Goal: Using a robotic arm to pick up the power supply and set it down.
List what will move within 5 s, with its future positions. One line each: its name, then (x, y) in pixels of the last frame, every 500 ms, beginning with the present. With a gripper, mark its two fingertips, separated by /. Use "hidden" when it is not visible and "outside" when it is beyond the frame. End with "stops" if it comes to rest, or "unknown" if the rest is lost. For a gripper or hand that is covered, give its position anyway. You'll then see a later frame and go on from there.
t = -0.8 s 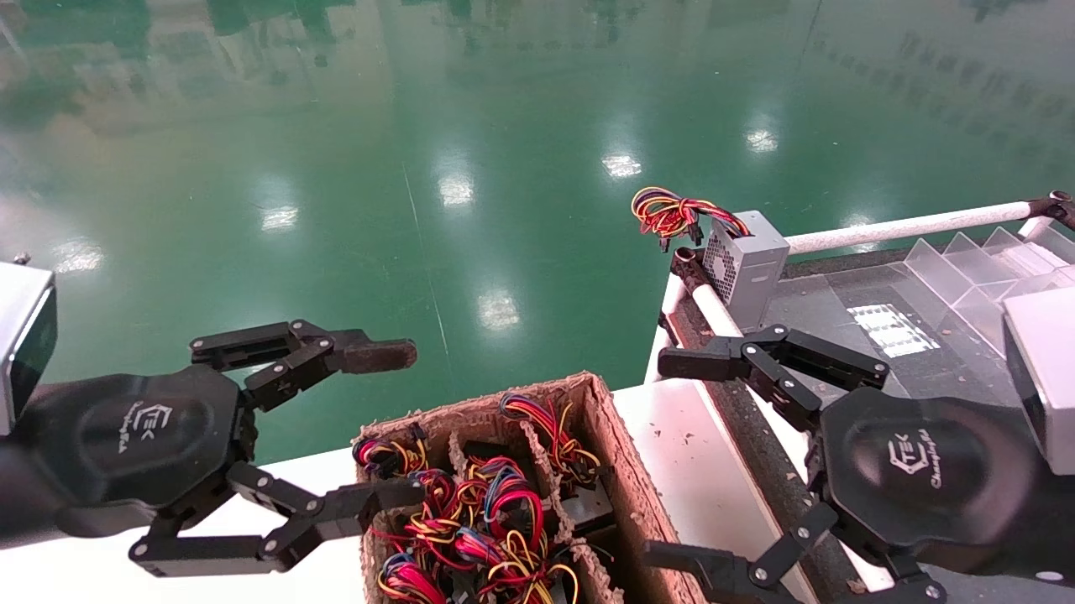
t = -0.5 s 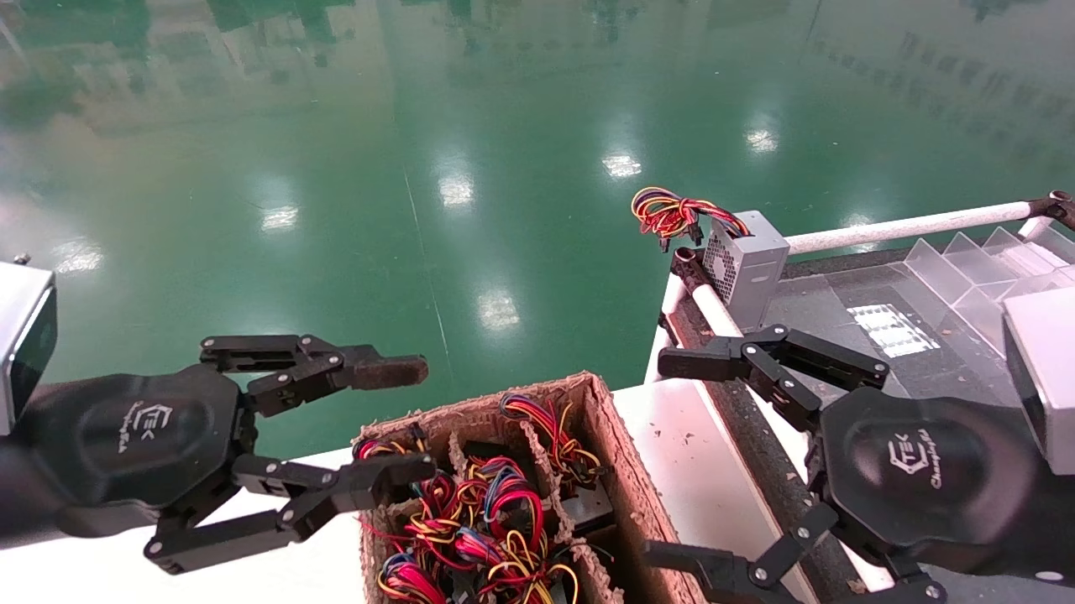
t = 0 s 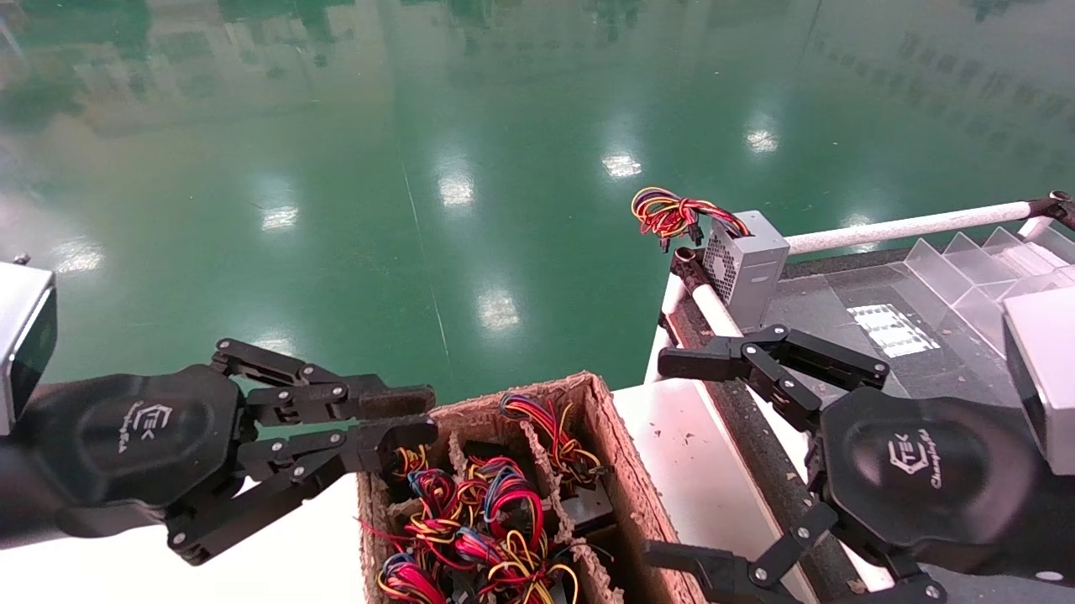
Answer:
grey power supply with coloured cables: (574, 507) (574, 507) (574, 507) (574, 507) (574, 507) (574, 507) (574, 507) (574, 507) (578, 463) (593, 384) (698, 243)
robot's left gripper: (436, 434)/(435, 392) (437, 418)/(437, 407) (437, 428)/(436, 398) (428, 463)/(427, 370) (410, 499)/(411, 346) (402, 512)/(403, 339) stops
robot's right gripper: (648, 549)/(657, 397) (648, 549)/(657, 397) (649, 540)/(660, 393) (621, 462)/(646, 368) (546, 428)/(581, 360) (510, 431)/(543, 376) (510, 431)/(530, 397) (517, 418)/(524, 407) (544, 345)/(547, 341) (612, 219)/(616, 214) (721, 30)/(725, 25)

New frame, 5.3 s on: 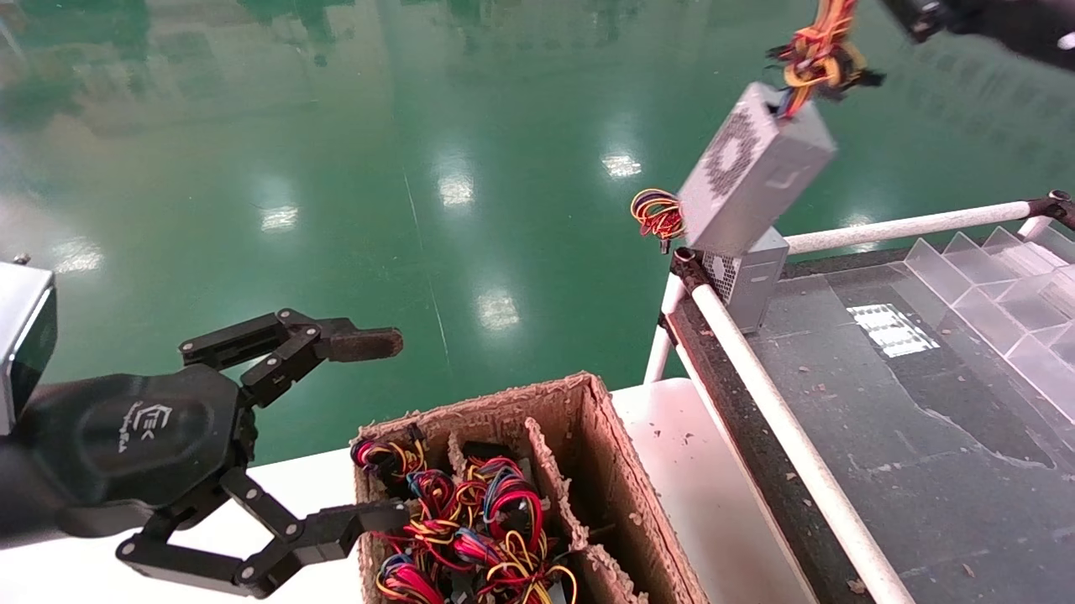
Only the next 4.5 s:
grey power supply with coloured cables: (761, 158) (907, 171) (836, 267) (803, 253) (802, 253) (801, 253) stops
robot's right gripper: outside outside (864, 118)/(868, 115) (796, 118)/(800, 115) (776, 116)/(780, 113) (785, 120)/(793, 114) (770, 112)/(798, 96) (759, 70)/(809, 48) (754, 96)/(809, 61) (732, 152)/(781, 102)

